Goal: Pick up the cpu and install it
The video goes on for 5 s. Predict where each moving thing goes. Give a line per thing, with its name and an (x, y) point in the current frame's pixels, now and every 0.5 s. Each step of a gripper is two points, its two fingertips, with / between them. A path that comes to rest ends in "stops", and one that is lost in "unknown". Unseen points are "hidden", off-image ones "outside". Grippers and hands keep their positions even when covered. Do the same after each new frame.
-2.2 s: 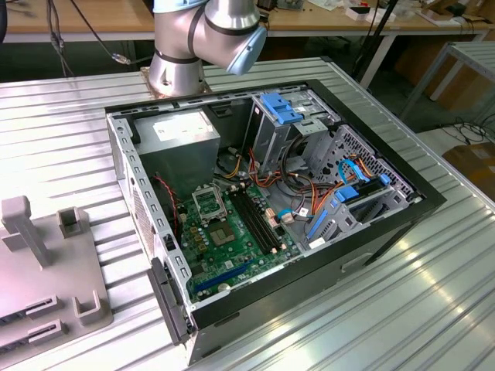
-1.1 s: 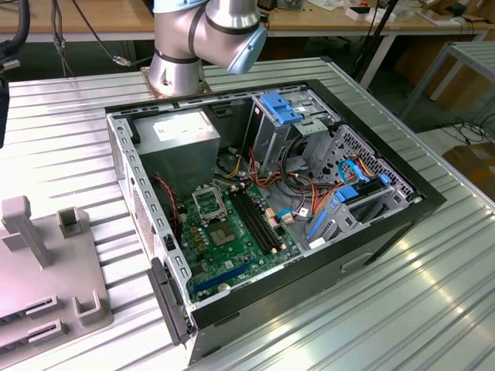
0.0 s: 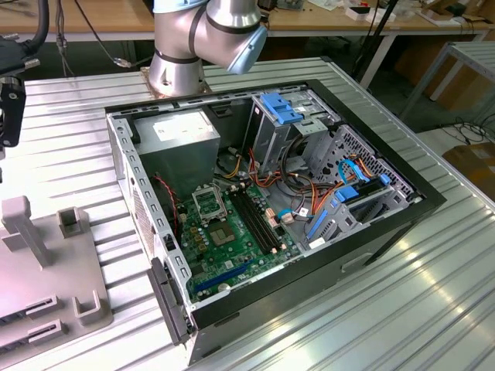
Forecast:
square silver CPU chip: hidden hidden hidden hidden (0, 176) (0, 175) (3, 174) (10, 173) (16, 172) (23, 171) (30, 169)
gripper: outside outside (3, 175)/outside (9, 174)/outside (14, 173)/outside (20, 172)/outside (27, 171)/outside (34, 169)/outside (41, 168)/outside (47, 167)/(2, 175) (53, 166)/(10, 173)

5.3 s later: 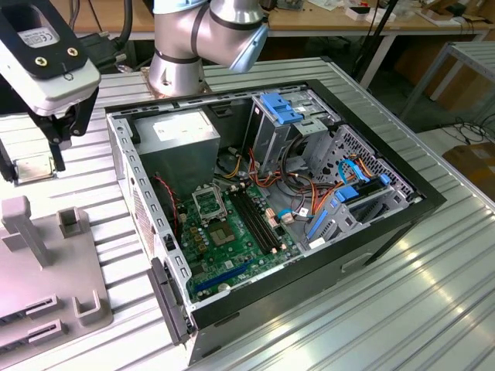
square silver CPU chip: (35, 169) (43, 167) (51, 166) (60, 164) (70, 162) (79, 161) (89, 159) (99, 157) (108, 155) (118, 154) (129, 152)
gripper: (57, 165)/(14, 172) (63, 164)/(21, 171) (72, 162)/(31, 169) (80, 161)/(39, 169) (88, 160)/(48, 167) (99, 158)/(60, 165) (109, 156)/(71, 163) (118, 154)/(81, 161) (126, 153)/(90, 159) (134, 151)/(99, 157) (144, 150)/(109, 155)

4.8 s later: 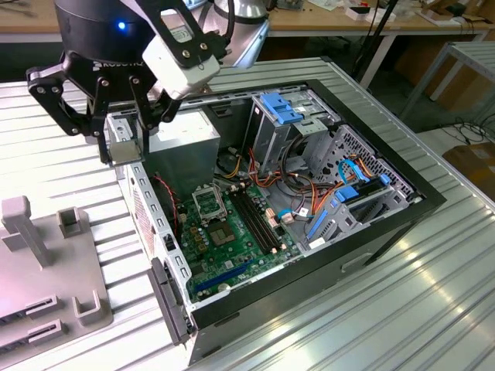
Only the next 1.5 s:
square silver CPU chip: (125, 152) (134, 151) (142, 149) (149, 148)
gripper: (140, 150)/(105, 156) (148, 149)/(114, 155) (157, 147)/(124, 153) (165, 146)/(133, 151)

